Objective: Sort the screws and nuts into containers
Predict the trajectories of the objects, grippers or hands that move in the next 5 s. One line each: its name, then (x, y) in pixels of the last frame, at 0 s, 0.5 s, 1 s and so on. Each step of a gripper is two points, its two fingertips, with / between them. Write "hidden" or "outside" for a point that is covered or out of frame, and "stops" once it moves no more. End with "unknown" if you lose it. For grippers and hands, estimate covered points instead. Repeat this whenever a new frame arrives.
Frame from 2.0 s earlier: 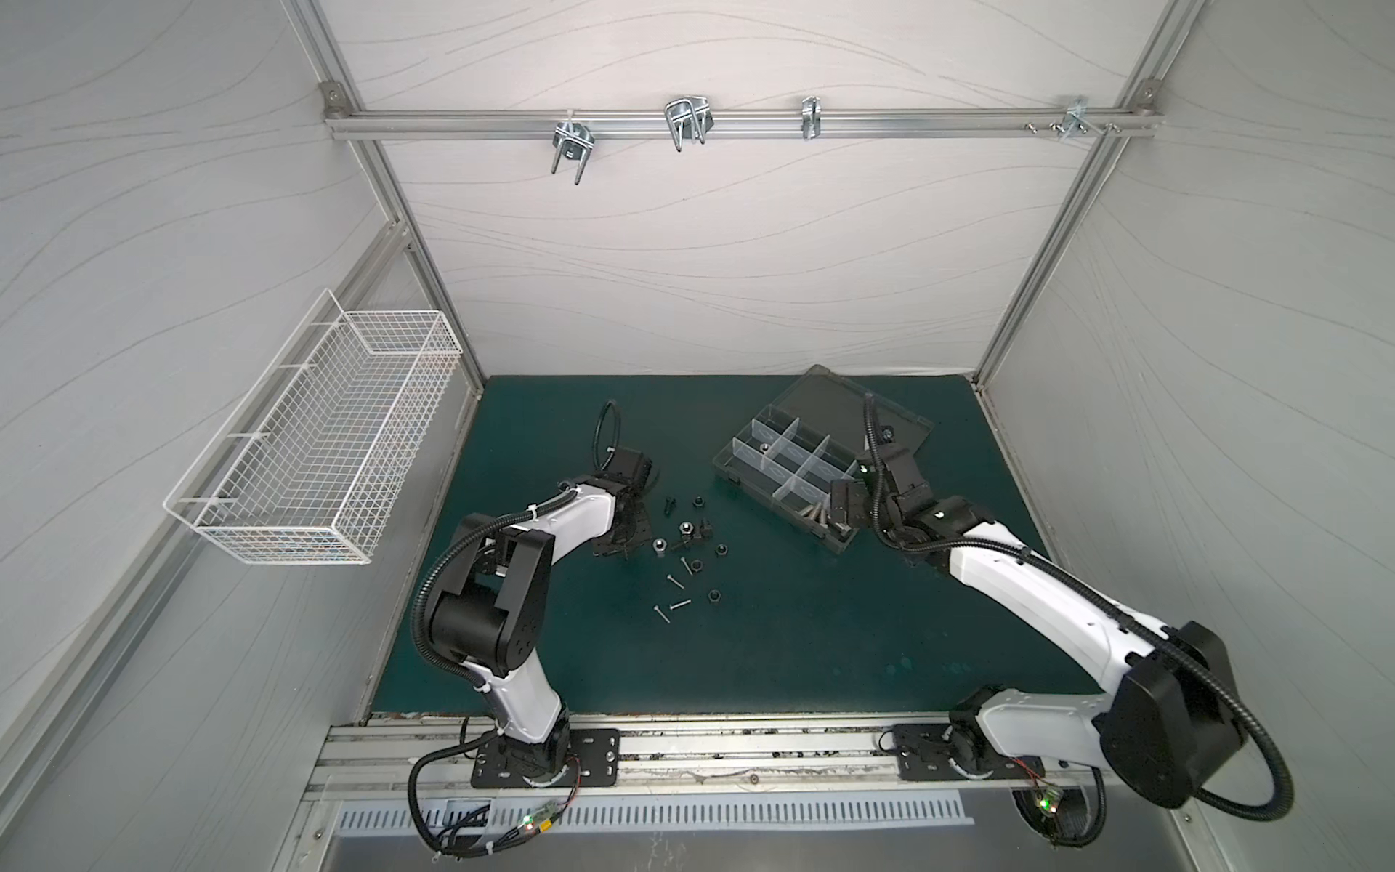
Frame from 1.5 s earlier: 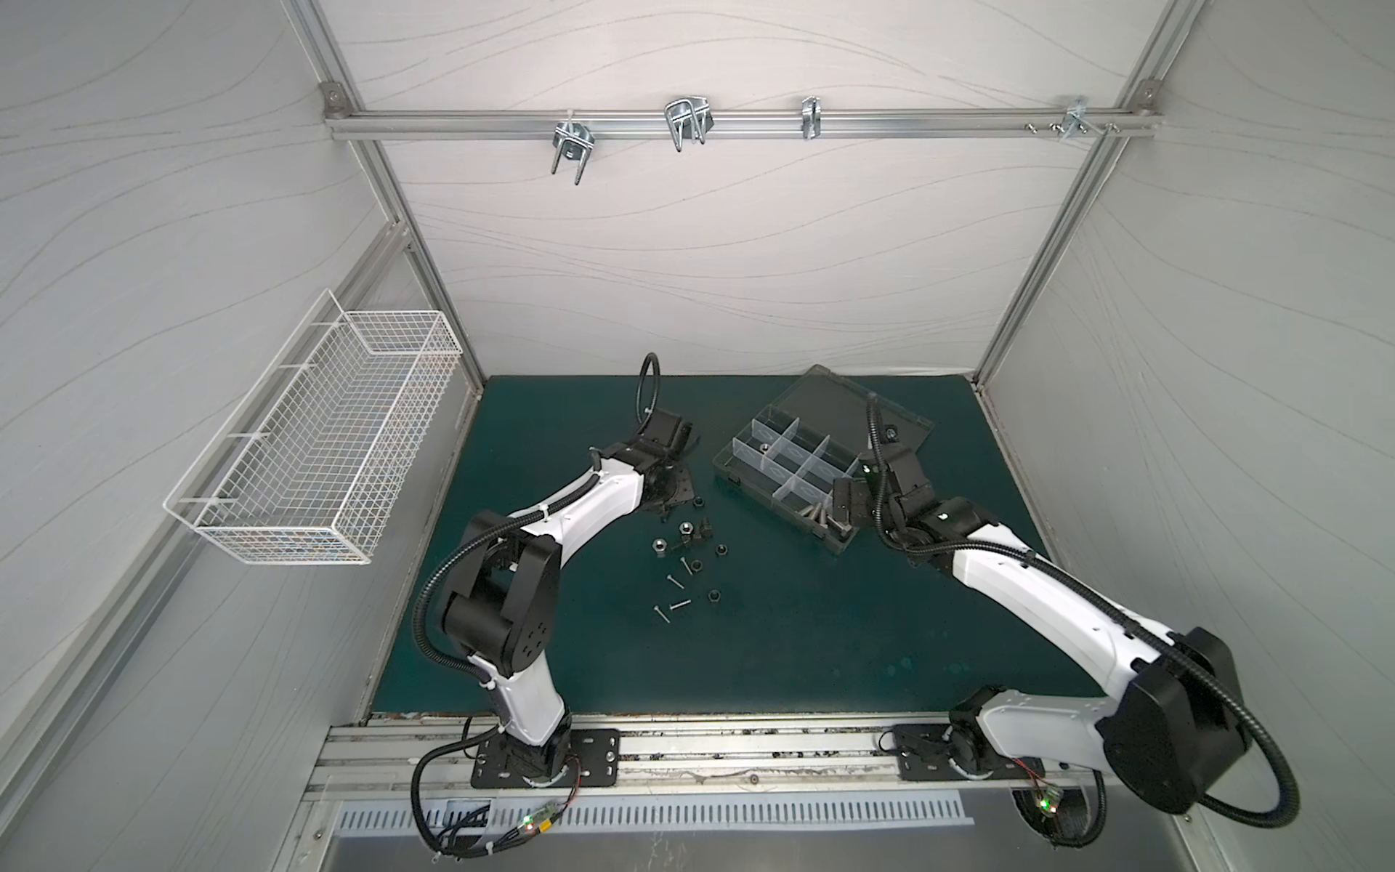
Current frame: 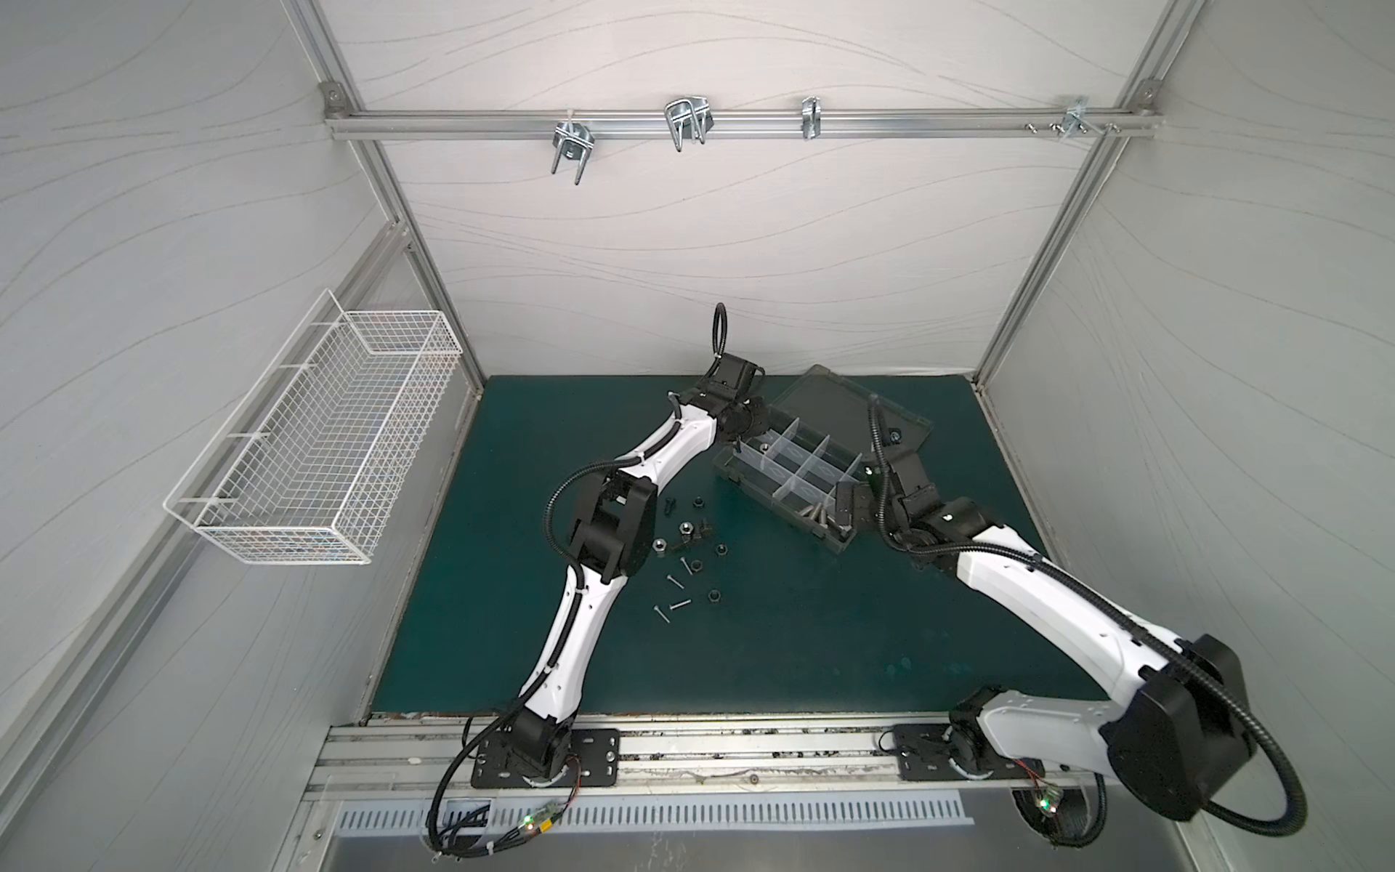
left gripper: (745, 445)/(758, 443) (739, 437)/(757, 435) (715, 455)/(734, 451) (675, 502)/(695, 499) (654, 532)/(674, 531) (647, 545)/(667, 545) (647, 549)/(667, 551) stops

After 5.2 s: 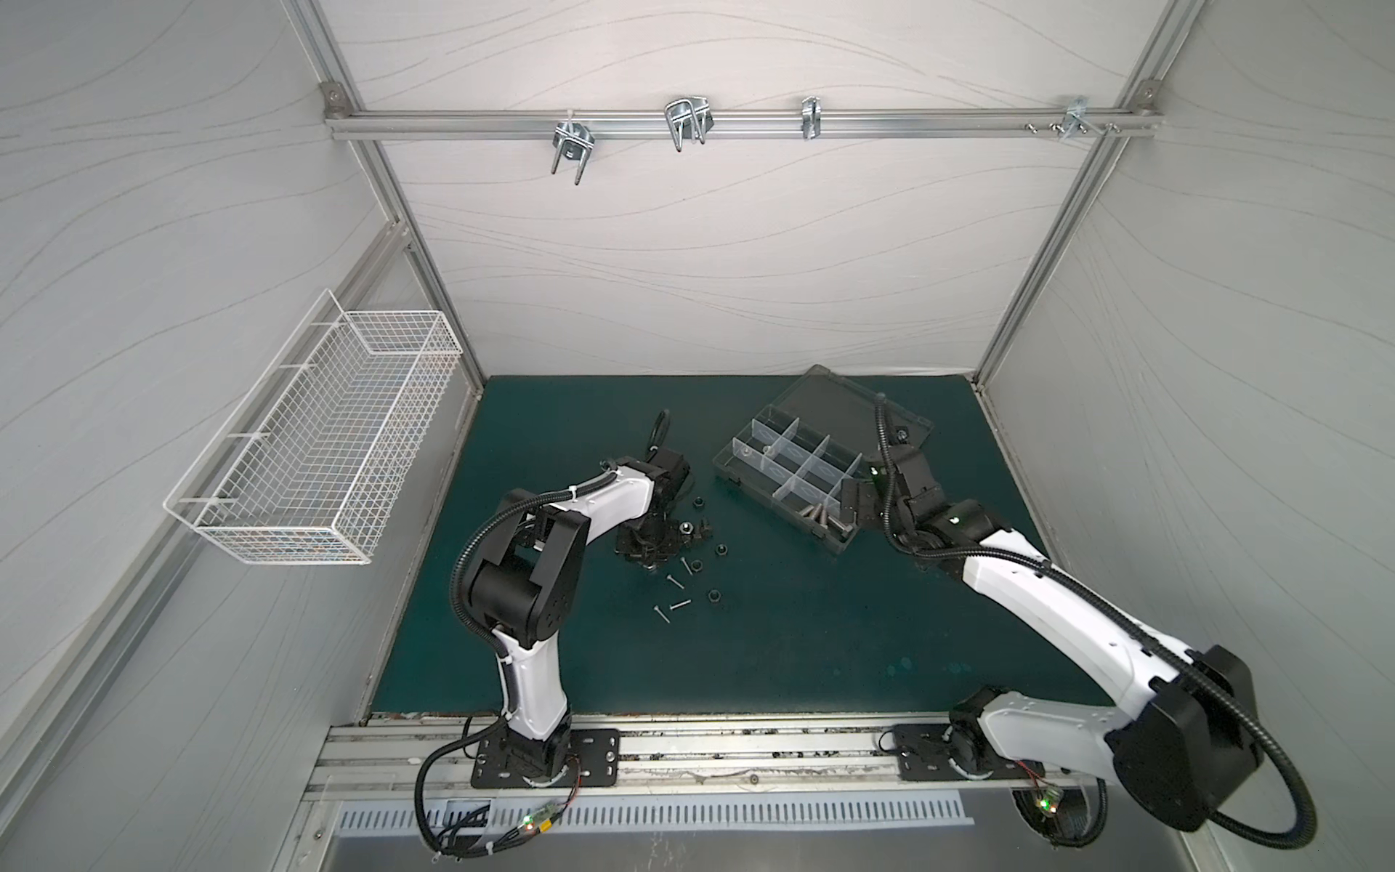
silver hex nut: (656, 549) (656, 549) (669, 515) (688, 478) (727, 438) (749, 438) stops
left gripper: (643, 552)/(660, 558) (647, 552)/(660, 556) (661, 517)/(675, 521) (681, 480)/(694, 482) (720, 440)/(733, 440) (740, 439)/(753, 440) (723, 465)/(738, 467) (698, 495)/(714, 497) (678, 521)/(695, 523) (678, 534)/(695, 536) (678, 534)/(693, 536)

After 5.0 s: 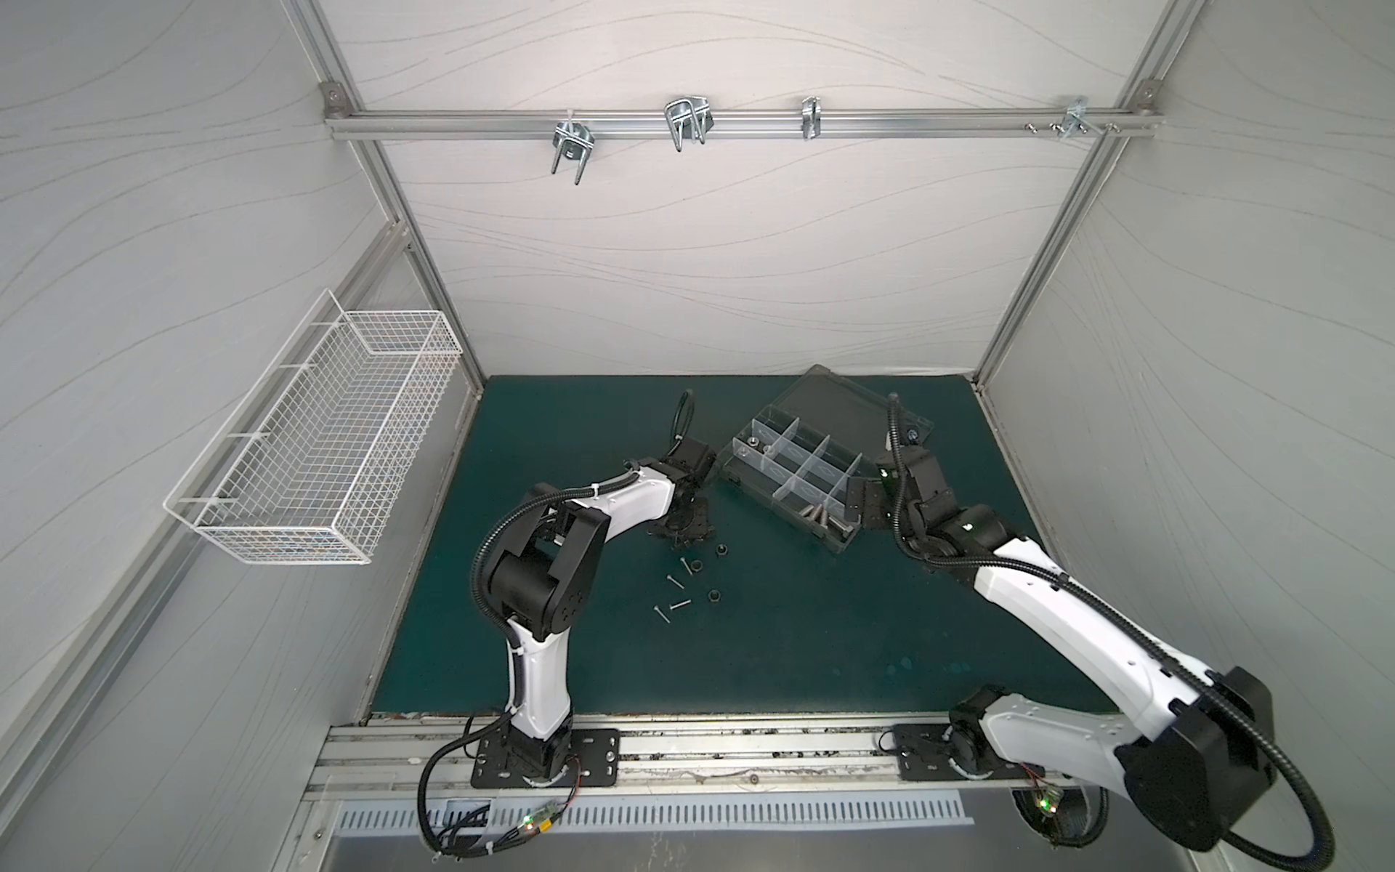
silver hex nut: (687, 528) (687, 528) (689, 523) (706, 467) (735, 443) (752, 440) (752, 440) hidden (752, 440) stops
left gripper: (678, 534)/(693, 536) (680, 534)/(693, 536) (682, 528)/(695, 530) (700, 471)/(713, 471) (728, 447)/(741, 447) (745, 443)/(758, 443) (745, 443)/(758, 445) (742, 449)/(762, 449) (716, 466)/(733, 467) (686, 517)/(705, 514) (644, 548)/(664, 545)
right gripper: (848, 501)/(850, 519) (848, 501)/(850, 519) (848, 501)/(850, 519) (848, 501)/(850, 519) (848, 501)/(850, 519) (848, 501)/(850, 519) (850, 501)/(852, 519) (850, 502)/(852, 520) (848, 507)/(850, 525) (837, 515)/(839, 533) (789, 521)/(793, 539)

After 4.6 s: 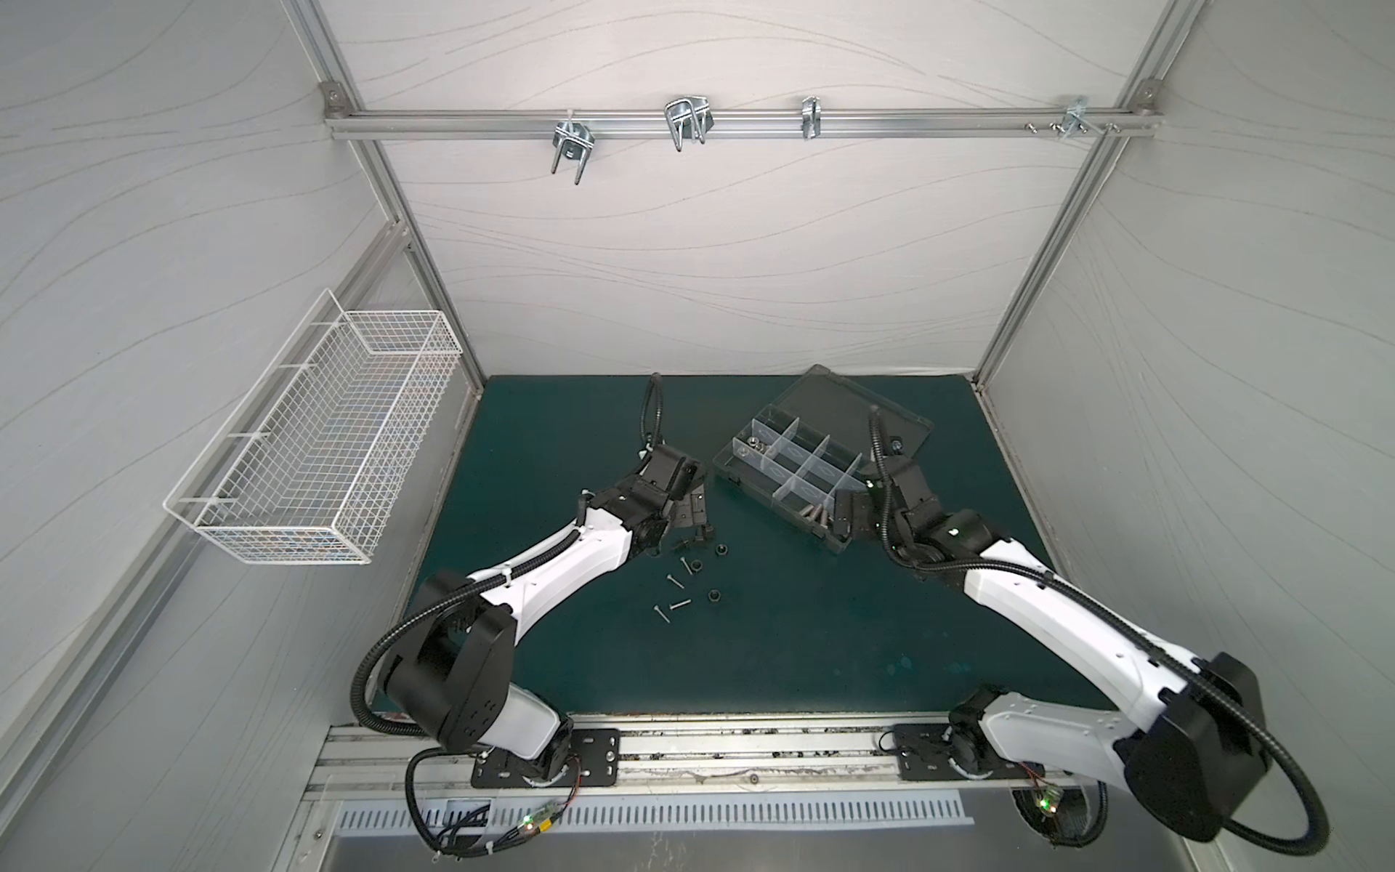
brass wing nut: (704, 530) (704, 530) (704, 530) (704, 530) (704, 530) (707, 532) (721, 515) (743, 484) (770, 475) (765, 484) hidden
left gripper: (680, 528)/(700, 523) (635, 553)/(655, 550) (603, 572)/(622, 569) (615, 563)/(633, 559) (605, 560)/(623, 558) stops
right gripper: (835, 517)/(837, 534) (778, 522)/(783, 540) (728, 528)/(735, 546) (710, 535)/(721, 551) (708, 531)/(719, 546) (707, 534)/(716, 545) (721, 517)/(727, 525) (741, 484)/(748, 493) (765, 474)/(773, 484) (761, 482)/(769, 495) (741, 487)/(751, 502)

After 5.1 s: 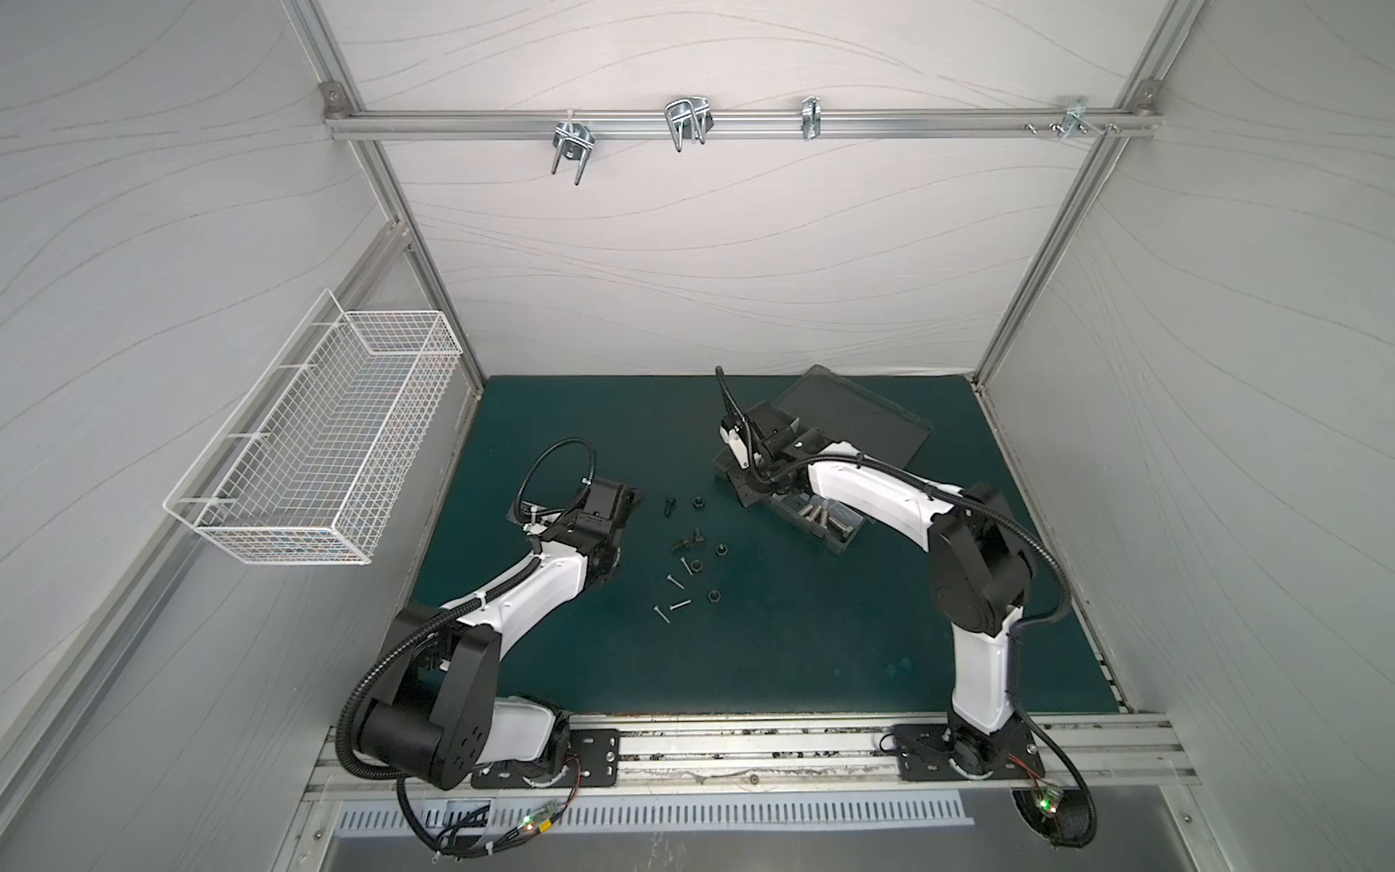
dark wing nut: (695, 538) (695, 538) (695, 538) (696, 539) (711, 525) (743, 494) (766, 482) (761, 482) hidden hidden (761, 482)
left gripper: (597, 567)/(615, 565) (597, 567)/(615, 565) (597, 567)/(615, 565) (597, 567)/(615, 565) (597, 567)/(615, 564) (599, 562)/(616, 557) (611, 547)/(627, 537) (643, 535)/(663, 525) (661, 535)/(681, 530) (664, 522)/(684, 519) (667, 508)/(687, 508)
right gripper: (737, 488)/(748, 504) (701, 525)/(713, 540) (697, 538)/(708, 551) (694, 542)/(703, 553) (708, 526)/(715, 535) (740, 494)/(747, 503) (763, 482)/(769, 490) (757, 481)/(765, 492) (766, 483)/(775, 499) (785, 491)/(793, 509) (804, 499)/(811, 519)

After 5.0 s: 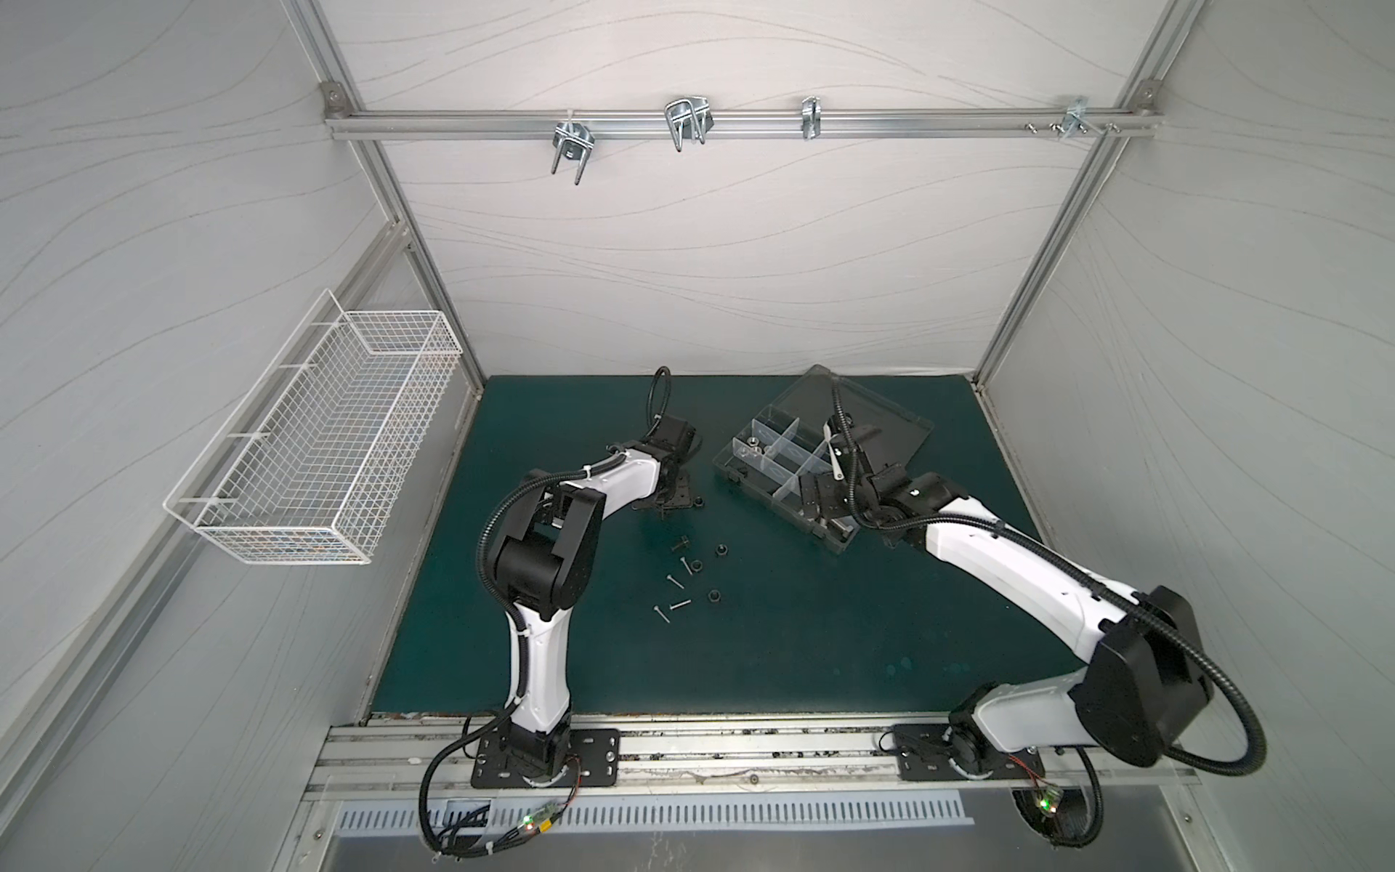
short black bolt: (669, 506) (669, 506) (669, 506) (685, 497) (710, 483) (736, 469) hidden (743, 471) stops
left gripper: (667, 508)/(687, 508) (665, 511)/(684, 511) (665, 511)/(678, 511) (680, 501)/(691, 501) (706, 486)/(717, 485) (732, 472)/(742, 470) (737, 471)/(752, 470) (720, 491)/(737, 493) (702, 516)/(719, 518) (691, 537)/(708, 539) (684, 549)/(702, 552)

